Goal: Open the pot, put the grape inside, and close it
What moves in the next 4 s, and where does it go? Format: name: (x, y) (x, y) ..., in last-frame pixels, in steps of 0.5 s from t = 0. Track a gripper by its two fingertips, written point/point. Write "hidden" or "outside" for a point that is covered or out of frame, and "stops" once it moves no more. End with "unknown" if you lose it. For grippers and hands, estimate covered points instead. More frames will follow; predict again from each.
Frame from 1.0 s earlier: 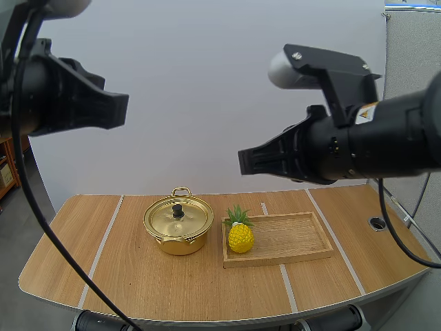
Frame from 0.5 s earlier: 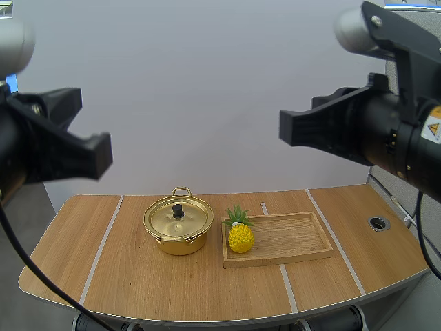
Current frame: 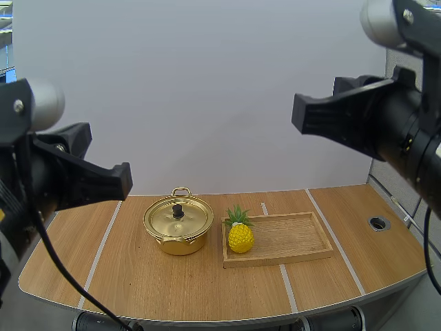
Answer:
left gripper: (88, 132)/(129, 177) (105, 161)/(145, 198) (113, 189)/(153, 222) (122, 218)/(161, 245) (131, 247)/(168, 269) stops
right gripper: (295, 112)/(336, 90) (275, 183)/(314, 159) (272, 212)/(310, 189) (269, 241)/(307, 219) (265, 270)/(303, 250) stops

